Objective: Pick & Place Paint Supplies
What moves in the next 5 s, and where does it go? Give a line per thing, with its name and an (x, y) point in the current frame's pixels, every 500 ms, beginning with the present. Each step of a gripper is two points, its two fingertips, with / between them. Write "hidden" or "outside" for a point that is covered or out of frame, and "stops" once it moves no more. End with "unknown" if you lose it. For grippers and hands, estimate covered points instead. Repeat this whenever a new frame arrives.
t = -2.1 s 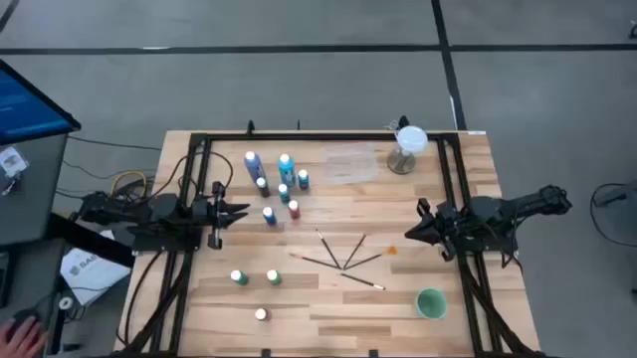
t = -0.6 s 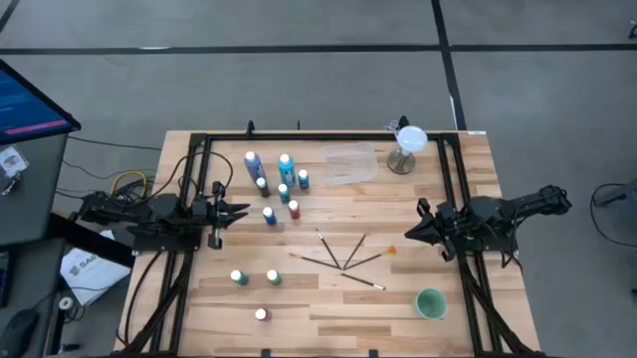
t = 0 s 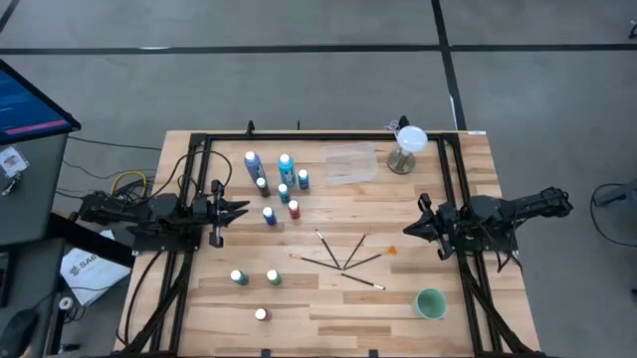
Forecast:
large turquoise paint bottle: (287, 171) (287, 171) (287, 171) (287, 171) (287, 171) (287, 171) (287, 171) (287, 171) (287, 171) (288, 160) (293, 133)
robot's right gripper: (404, 231)/(404, 230) (404, 230)/(404, 230) (417, 217)/(417, 216) (415, 194)/(413, 184) (365, 192)/(369, 173) (307, 170)/(314, 151) (275, 161)/(283, 146) (276, 165)/(285, 151) (279, 166)/(286, 155) (281, 161)/(285, 155) (280, 152)/(283, 147)

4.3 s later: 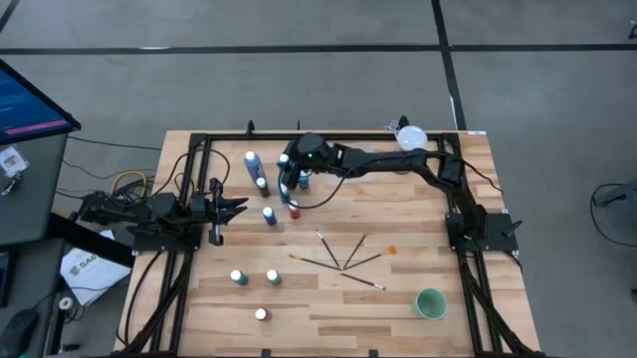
large turquoise paint bottle: (287, 171) (291, 144) (296, 117) (326, 85) (366, 112) (363, 139) (363, 141) (362, 144) stops
robot's right gripper: (278, 162)/(284, 153) (281, 161)/(285, 155) (278, 131)/(281, 126) (329, 71)/(334, 65) (365, 101)/(369, 95) (367, 128)/(370, 123) (359, 139)/(362, 134) stops

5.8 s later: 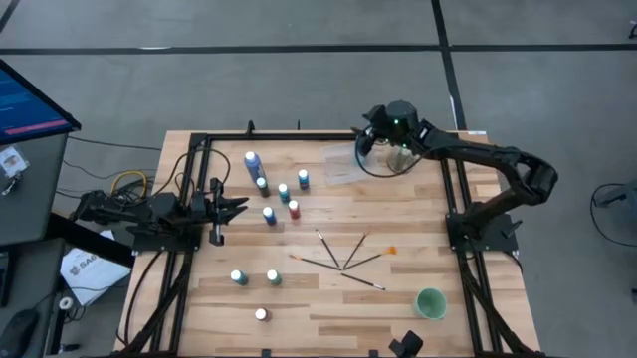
robot's left gripper: (247, 206)/(247, 206) (247, 204)/(247, 204) (234, 190)/(234, 190) (220, 180)/(220, 180) (198, 154)/(197, 155) (249, 148)/(246, 159) (231, 140)/(238, 150) (236, 153)/(246, 162) (245, 151)/(254, 159) (249, 155)/(257, 163) (254, 155)/(262, 163)
robot's right gripper: (351, 126)/(362, 115) (354, 128)/(362, 112) (352, 171)/(354, 151) (351, 176)/(351, 158) (364, 169)/(364, 147) (409, 164)/(406, 140) (427, 152)/(429, 129) (406, 156)/(411, 136) (404, 149)/(410, 129) (400, 146)/(407, 127) (400, 145)/(407, 126)

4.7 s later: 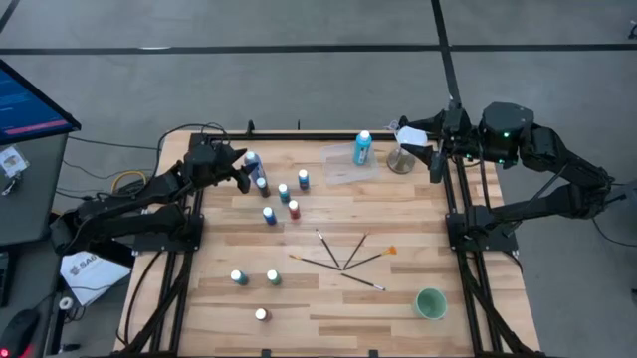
large periwinkle paint bottle: (255, 168) (256, 168) (256, 167) (289, 155) (323, 142) (343, 142) (344, 143) (343, 142) (343, 141) (344, 144) (346, 148)
robot's left gripper: (249, 154)/(257, 162) (256, 157)/(262, 162) (258, 157)/(258, 157) (270, 124)/(270, 124) (330, 120)/(330, 120) (351, 131)/(351, 131) (351, 134)/(351, 134) (351, 134)/(351, 134) (350, 130)/(350, 130) (352, 135)/(352, 135) (352, 136)/(352, 136)
robot's right gripper: (400, 145)/(407, 126) (400, 145)/(407, 126) (400, 145)/(407, 126) (409, 142)/(416, 123) (418, 140)/(425, 121) (418, 140)/(425, 121) (418, 141)/(424, 122) (418, 141)/(424, 122) (418, 141)/(424, 122) (418, 142)/(424, 122) (417, 147)/(423, 126)

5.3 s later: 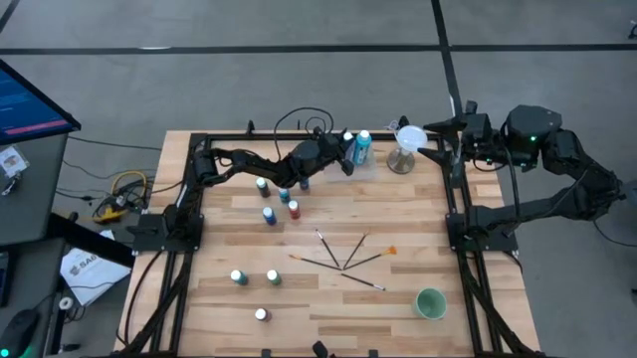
small dark blue paint bottle: (304, 180) (304, 180) (304, 180) (304, 180) (304, 180) (304, 180) (304, 180) (304, 180) (304, 179) (302, 162) (310, 153)
robot's left gripper: (353, 137)/(353, 137) (352, 137)/(354, 138) (349, 131)/(355, 139) (301, 142)/(309, 157) (301, 164)/(306, 178) (303, 171)/(306, 185) (303, 173)/(305, 181) (304, 178)/(305, 183) (305, 179)/(305, 179) (303, 162)/(303, 162) (309, 141)/(309, 141)

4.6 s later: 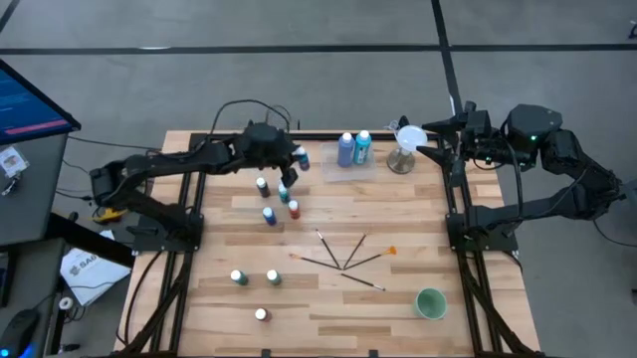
small dark blue paint bottle: (302, 158) (312, 151) (322, 144) (332, 145) stops
robot's left gripper: (303, 155)/(303, 155) (313, 138)/(313, 138) (326, 140)/(326, 140) (336, 141)/(336, 141) stops

